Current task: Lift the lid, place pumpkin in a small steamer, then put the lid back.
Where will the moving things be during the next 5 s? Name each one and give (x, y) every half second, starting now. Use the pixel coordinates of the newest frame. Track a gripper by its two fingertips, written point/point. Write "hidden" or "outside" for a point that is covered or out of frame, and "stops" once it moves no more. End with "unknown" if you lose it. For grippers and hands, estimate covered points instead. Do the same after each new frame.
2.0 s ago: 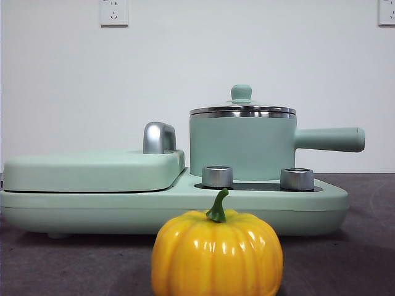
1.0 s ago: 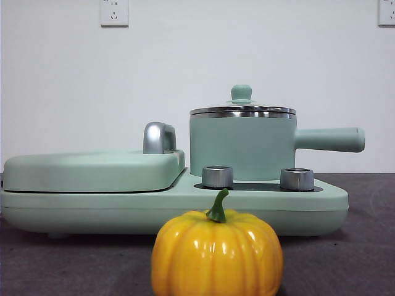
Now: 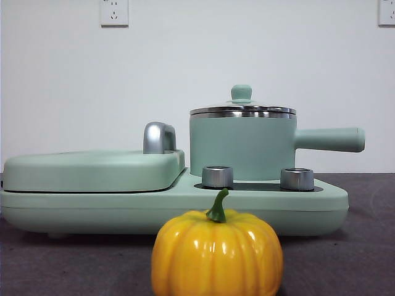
glass lid with green knob: (243, 104) (243, 104) (243, 104) (243, 104) (243, 104) (243, 104) (244, 104) (242, 97) (235, 65) (192, 45) (142, 29)
left gripper: outside outside (204, 30)/(247, 3) (229, 72)/(270, 59) (230, 97)/(272, 92) (232, 99)/(270, 94) (237, 100)/(259, 100) (237, 90)/(256, 90) (231, 53)/(249, 51) (189, 31)/(208, 29) (142, 15)/(160, 14)

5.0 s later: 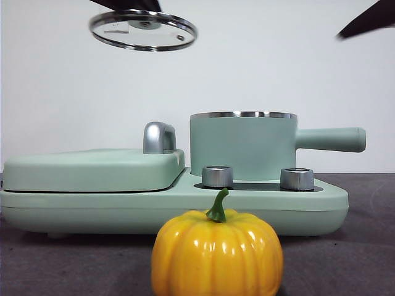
glass lid with green knob: (143, 29) (123, 30) (115, 30) (115, 30) (113, 30) (107, 32) (104, 33) (105, 34) (106, 38) stops
small orange pumpkin: (217, 254) (217, 254) (217, 254) (217, 254) (217, 216) (226, 112) (236, 87) (248, 125) (246, 137) hidden hidden
left gripper: (143, 15)/(161, 14) (123, 17)/(141, 15) (115, 17)/(133, 15) (115, 17)/(133, 15) (114, 17)/(131, 15) (108, 19)/(125, 17) (105, 19)/(122, 18) (105, 21)/(122, 19) (106, 25)/(123, 24) stops
right gripper: (338, 36)/(394, 77) (203, 100)/(289, 135) (145, 186)/(253, 193) (152, 279)/(268, 259) (170, 248)/(271, 217) (195, 127)/(262, 123) (213, 93)/(260, 99) (226, 129)/(271, 130) (220, 143)/(264, 144) (213, 143)/(259, 144) (210, 126)/(264, 128)

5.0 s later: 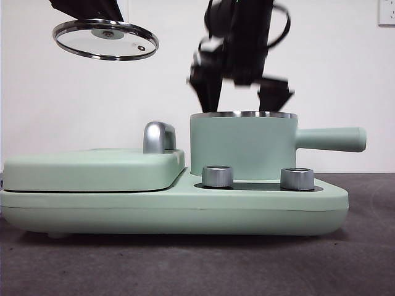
glass lid with green knob: (106, 38) (115, 38) (139, 32) (174, 30) (211, 56) (236, 80) (248, 95) (247, 99) (241, 101) stops
left gripper: (106, 25)/(123, 24) (115, 23)/(133, 21) (138, 17)/(156, 14) (171, 15)/(190, 12) (206, 44)/(226, 41) (232, 71)/(251, 68) (244, 86)/(264, 84) (243, 93)/(263, 91) (236, 96)/(256, 95) stops

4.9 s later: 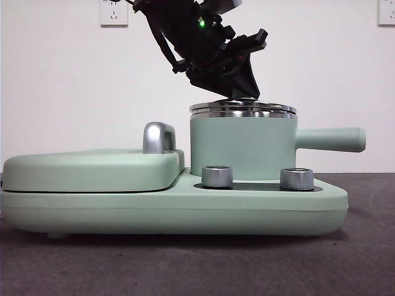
left gripper: (238, 98)/(258, 97) (239, 99)/(259, 98) (237, 99)/(258, 98) (232, 97)/(261, 95) (207, 81)/(255, 68) (157, 37)/(209, 6) outside outside outside outside outside

